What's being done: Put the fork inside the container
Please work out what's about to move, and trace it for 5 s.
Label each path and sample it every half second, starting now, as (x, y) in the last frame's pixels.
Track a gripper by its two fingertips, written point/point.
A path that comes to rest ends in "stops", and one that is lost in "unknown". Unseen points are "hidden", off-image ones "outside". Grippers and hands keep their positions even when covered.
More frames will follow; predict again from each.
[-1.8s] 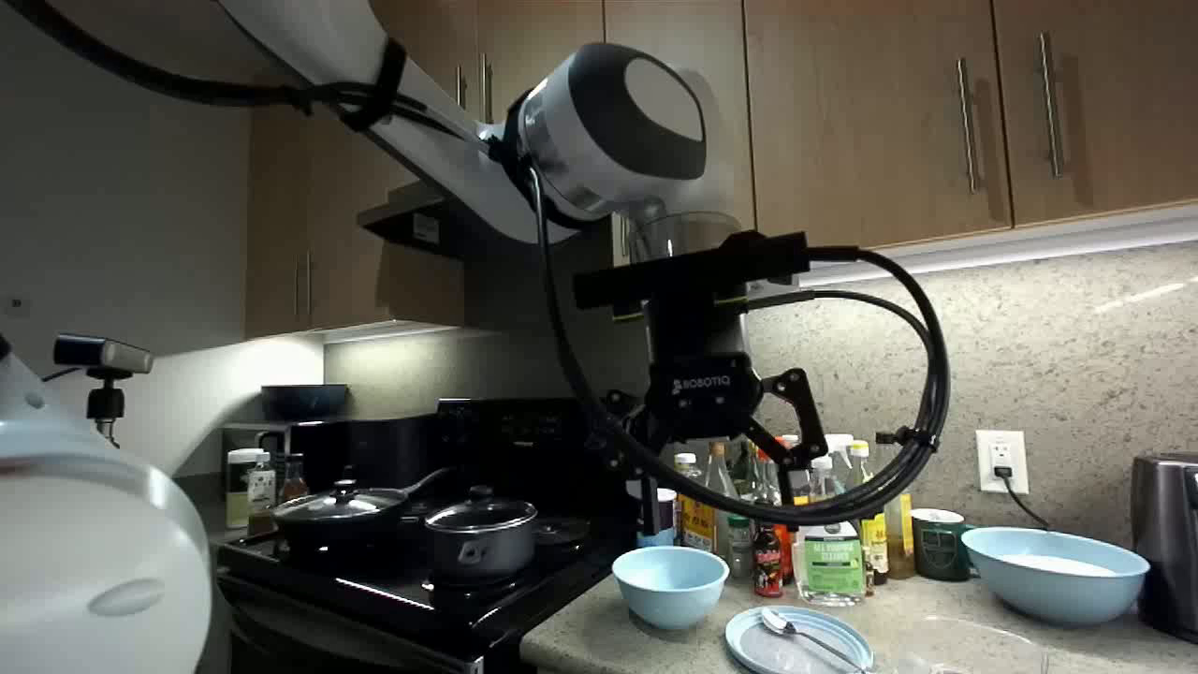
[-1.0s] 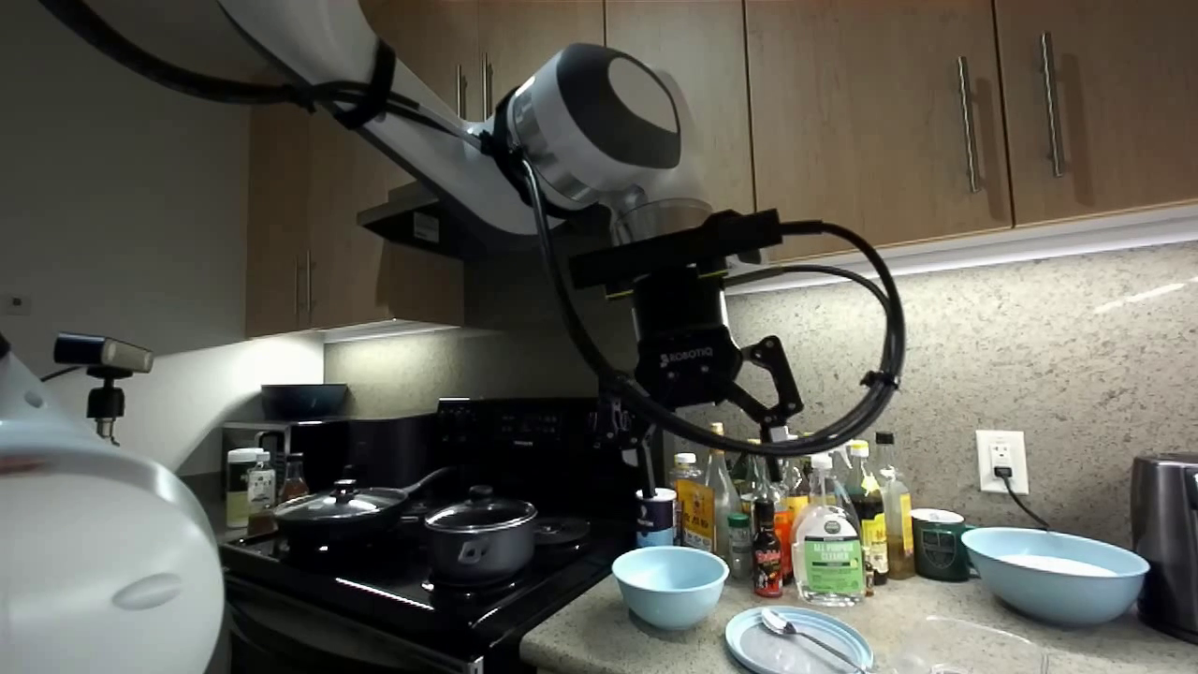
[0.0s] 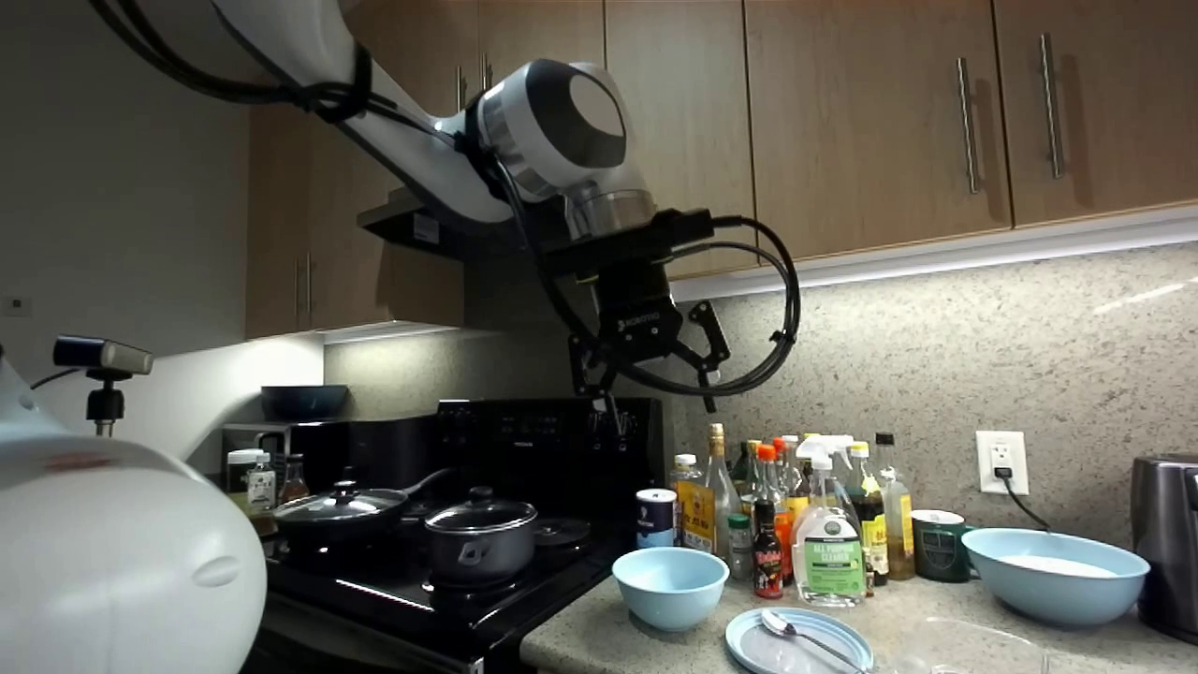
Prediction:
gripper: (710, 412)/(624, 433) (749, 434)/(671, 442) (758, 439)/(681, 447) (783, 482)/(705, 483) (813, 522)/(736, 521) (811, 519)/(735, 518) (857, 566)/(779, 558) (877, 597)/(799, 586) (889, 607)/(817, 603) (889, 619)/(820, 615) (835, 606)/(774, 606)

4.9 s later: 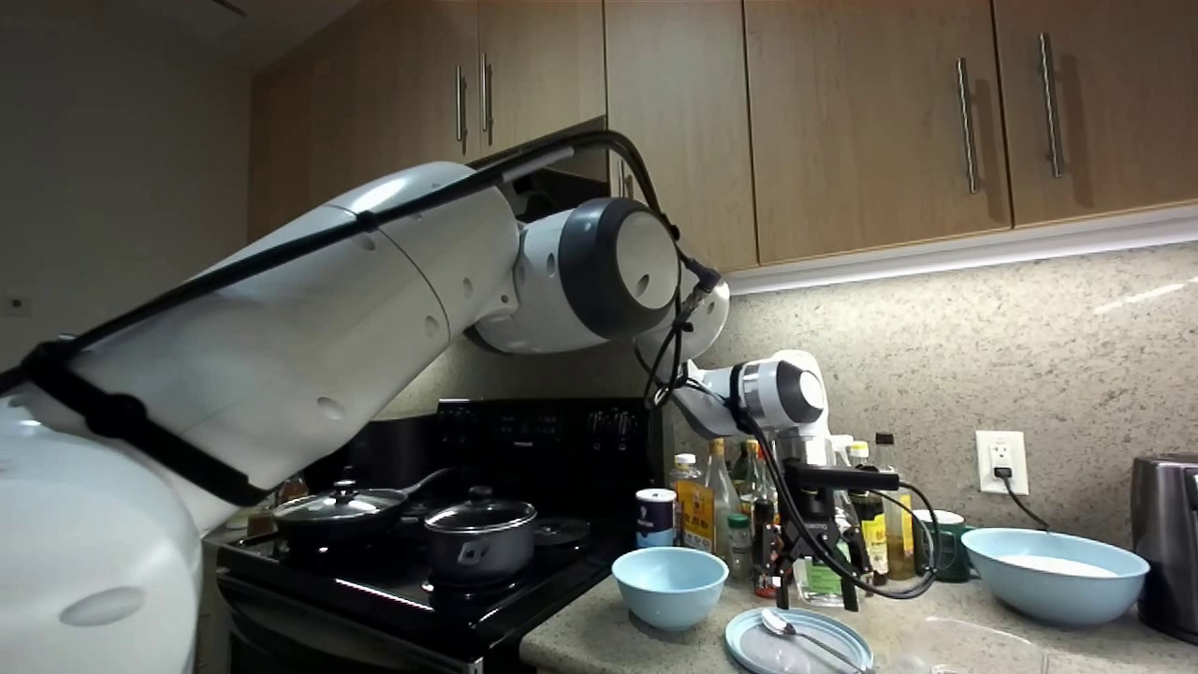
silver fork: (811, 638) (811, 638) (811, 638) (814, 638) (819, 638) (823, 638) (828, 614) (825, 594) (834, 603) (847, 620) (871, 635)
gripper: (851, 610)/(787, 608) (816, 609)/(758, 611) (831, 628)/(778, 632) (852, 648)/(809, 655) (846, 648)/(827, 652) (846, 653)/(840, 654) (848, 631)/(842, 631) (837, 596)/(827, 596) (859, 630)/(848, 628) (859, 633)/(848, 631) (914, 631)/(902, 629)

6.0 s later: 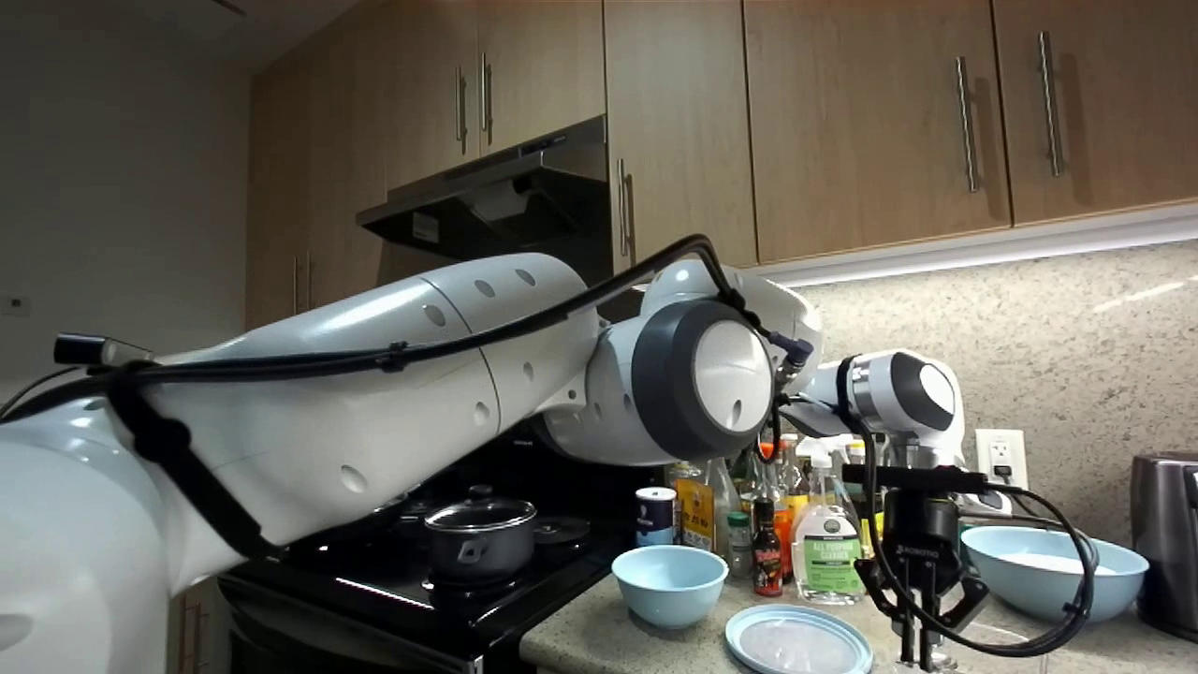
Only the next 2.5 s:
gripper: (924, 672)/(912, 669) (923, 669)/(886, 658) (938, 658)/(859, 637) stops

